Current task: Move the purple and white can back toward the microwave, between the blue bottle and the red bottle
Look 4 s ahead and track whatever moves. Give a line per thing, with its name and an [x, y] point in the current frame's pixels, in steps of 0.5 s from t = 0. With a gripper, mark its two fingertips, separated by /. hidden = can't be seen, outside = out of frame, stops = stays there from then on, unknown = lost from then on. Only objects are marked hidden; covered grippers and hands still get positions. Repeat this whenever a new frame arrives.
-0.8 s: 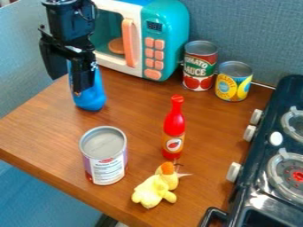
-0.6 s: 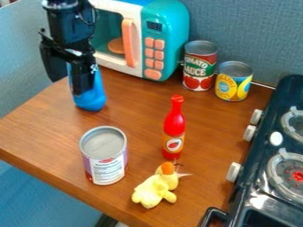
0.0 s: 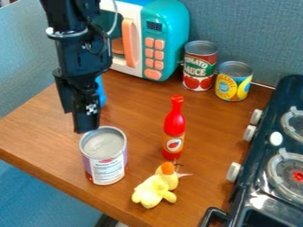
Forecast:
purple and white can: [104, 155] [104, 155] [104, 155] [104, 155] [109, 148] [121, 135] [133, 122] [136, 119] [136, 119]
black robot gripper: [71, 111]/[87, 131] [68, 132]/[88, 156] [65, 147]/[88, 171] [67, 156]/[90, 179] [77, 150]/[100, 167] [91, 134]/[117, 147] [108, 115]/[136, 127] [113, 101]/[139, 112] [107, 90]/[134, 100]

